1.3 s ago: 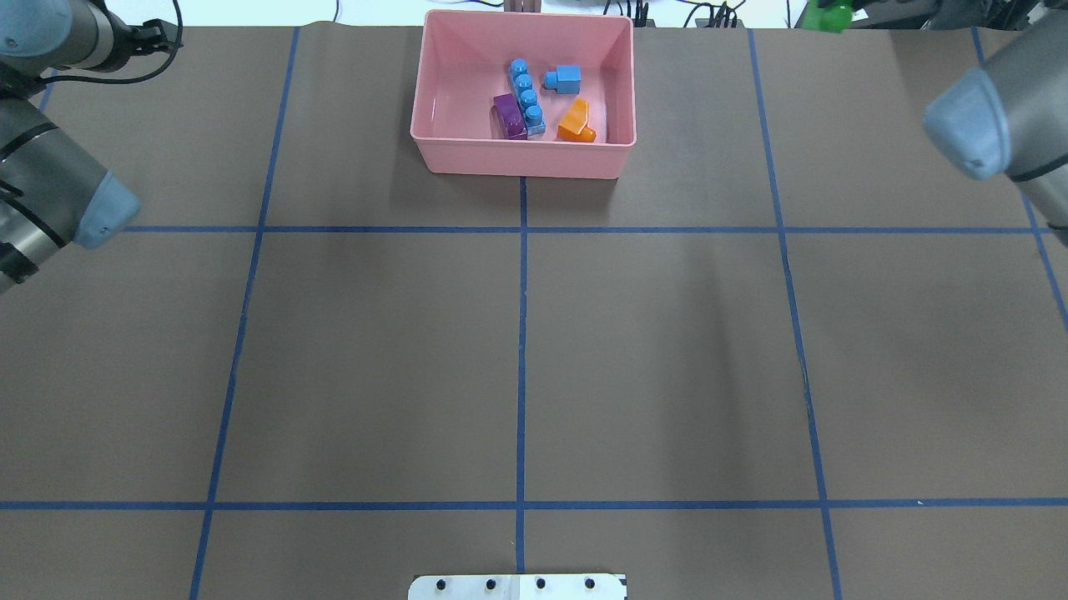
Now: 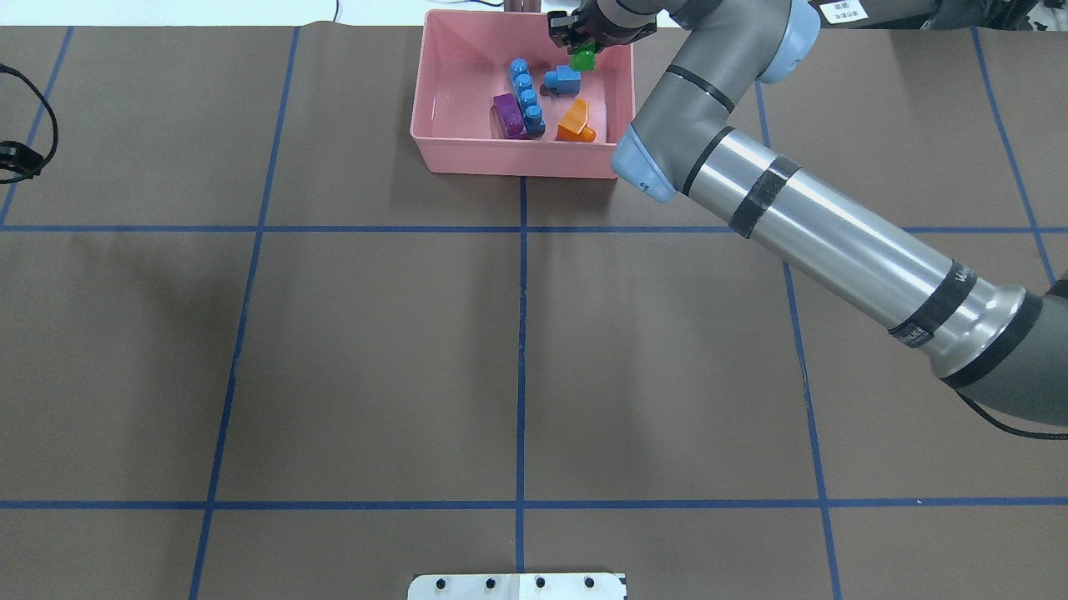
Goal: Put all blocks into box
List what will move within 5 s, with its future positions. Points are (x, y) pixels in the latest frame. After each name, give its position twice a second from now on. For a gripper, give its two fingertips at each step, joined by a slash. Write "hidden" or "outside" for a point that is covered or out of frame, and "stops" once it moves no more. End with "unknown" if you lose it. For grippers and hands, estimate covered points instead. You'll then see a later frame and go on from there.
green block: (582, 57) (573, 66) (564, 75) stops
robot's left gripper: outside/(27, 174) outside outside outside outside outside outside outside outside outside outside
robot's right gripper: (572, 47)/(595, 46) (572, 53)/(597, 52) (580, 26)/(640, 25) (758, 32)/(815, 32) (936, 95)/(989, 87) (1050, 170)/outside outside outside outside outside outside

